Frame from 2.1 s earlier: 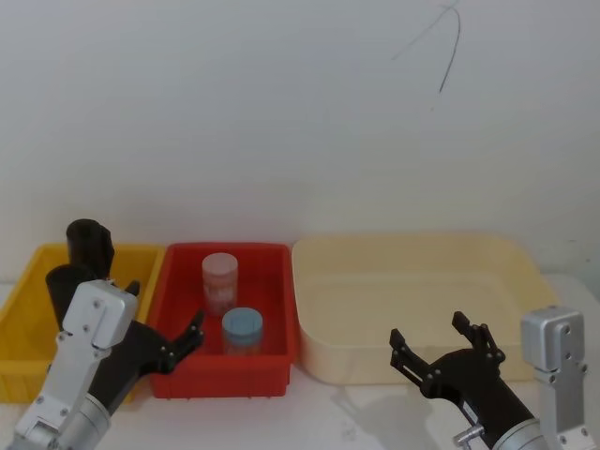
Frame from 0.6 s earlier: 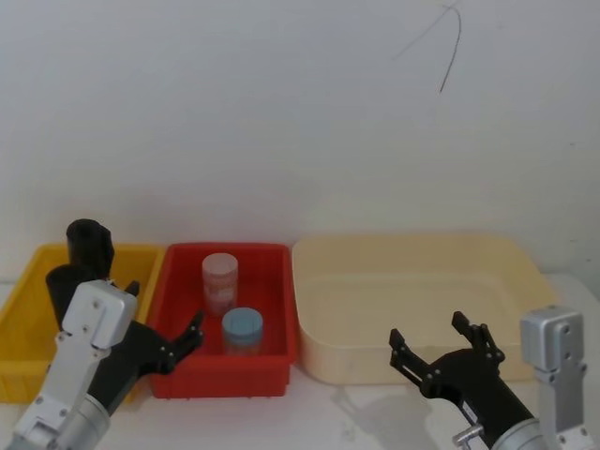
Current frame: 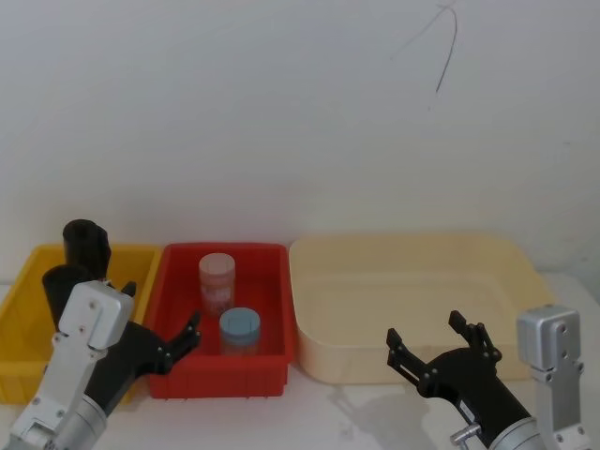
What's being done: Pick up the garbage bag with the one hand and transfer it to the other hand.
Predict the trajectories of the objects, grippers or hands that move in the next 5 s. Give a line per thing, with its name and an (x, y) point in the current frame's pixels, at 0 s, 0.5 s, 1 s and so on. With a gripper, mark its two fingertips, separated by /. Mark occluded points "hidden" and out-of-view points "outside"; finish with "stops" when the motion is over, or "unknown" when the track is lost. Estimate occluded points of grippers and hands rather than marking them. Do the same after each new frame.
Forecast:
black garbage bag roll: (78, 321) (78, 321) (78, 321) (78, 321) (78, 321) (78, 321) (77, 319) (80, 297) (85, 263) (141, 198) (227, 205)
robot's left gripper: (143, 283)/(204, 313) (129, 289)/(191, 319) (76, 302)/(141, 329) (40, 297)/(106, 319) (44, 292)/(107, 312) (51, 286)/(112, 305) (62, 285)/(109, 300) (71, 283)/(102, 293) (81, 228)/(108, 239) (137, 159)/(162, 170) (226, 165)/(248, 176)

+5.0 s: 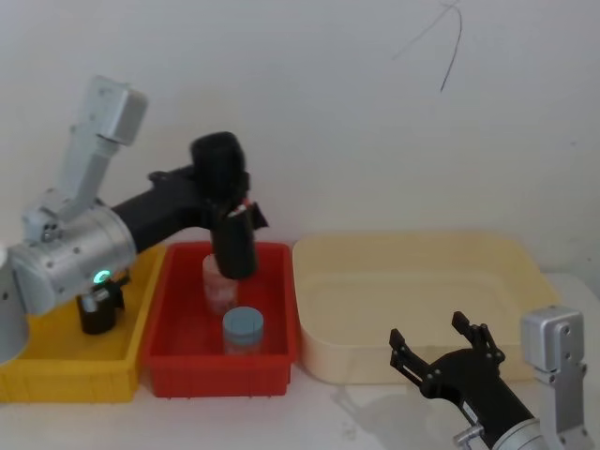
black garbage bag roll: (227, 205) (277, 220) (294, 227) (299, 229) (301, 230) (300, 230) (298, 230) (299, 230) (305, 231) (323, 233) (349, 248)
robot's left gripper: (226, 165)/(248, 176) (284, 182)/(303, 195) (301, 188)/(319, 201) (305, 190)/(323, 202) (307, 190)/(325, 203) (307, 190)/(325, 203) (307, 190)/(325, 203) (307, 190)/(325, 203) (304, 188)/(330, 205) (280, 181)/(325, 209) (226, 167)/(275, 187)
robot's right gripper: (394, 331)/(453, 313) (387, 325)/(446, 306) (343, 326)/(398, 299) (317, 312)/(370, 285) (295, 300)/(347, 273) (275, 288)/(327, 264) (272, 272)/(323, 252) (276, 263)/(314, 250) (282, 260)/(310, 250) (295, 259)/(322, 252) (336, 253)/(363, 250)

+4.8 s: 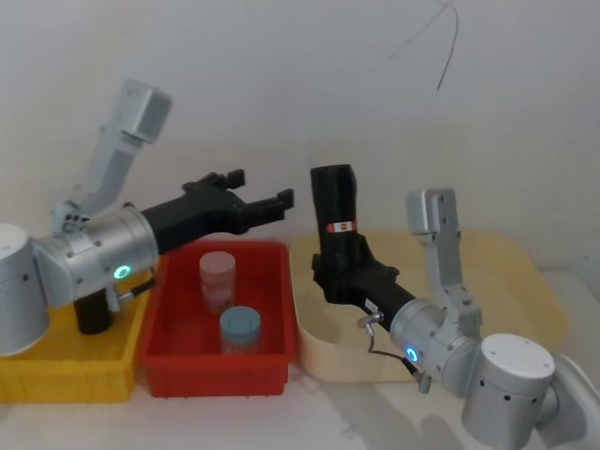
black garbage bag roll: (339, 233) (363, 269) (365, 293) (361, 299) stops
robot's left gripper: (251, 173)/(298, 196) (186, 165)/(237, 181) (155, 165)/(208, 179) (146, 165)/(199, 179) stops
robot's right gripper: (318, 256)/(346, 251) (363, 255)/(391, 253) (373, 253)/(423, 246) (357, 247)/(412, 233) (299, 288)/(354, 265) (251, 317)/(308, 289) (225, 308)/(283, 279) (213, 312)/(271, 283) (205, 316)/(261, 288) (202, 326)/(257, 300) (212, 321)/(266, 297)

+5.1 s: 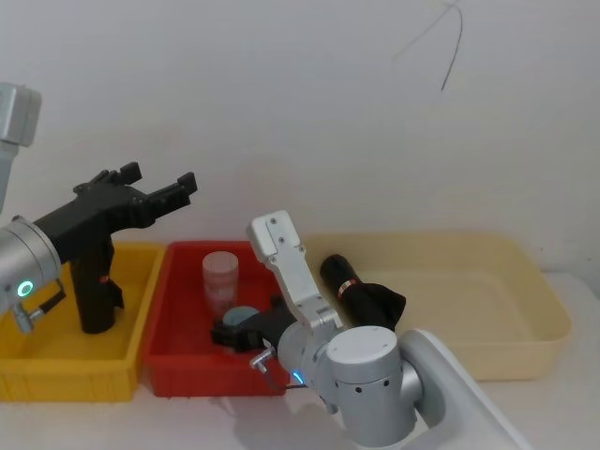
jar with blue lid: (242, 336) (244, 336) (241, 332) (242, 314) (270, 270) (336, 250) (390, 248) hidden hidden hidden hidden
robot's left gripper: (142, 165)/(196, 178) (142, 165)/(196, 178) (142, 165)/(196, 178) (142, 165)/(196, 178) (142, 165)/(196, 178) (142, 165)/(196, 178) (142, 165)/(196, 178) (145, 166)/(198, 180) (169, 181)/(219, 201) (179, 189)/(227, 211) (182, 191)/(229, 214)
robot's right gripper: (215, 321)/(269, 296) (221, 330)/(274, 307) (226, 325)/(263, 312) (222, 310)/(257, 300) (247, 252)/(284, 245) (327, 227)/(365, 224) (376, 232)/(419, 229) (357, 246)/(417, 239) (314, 278)/(375, 261) (287, 301)/(349, 278) (279, 309)/(341, 284)

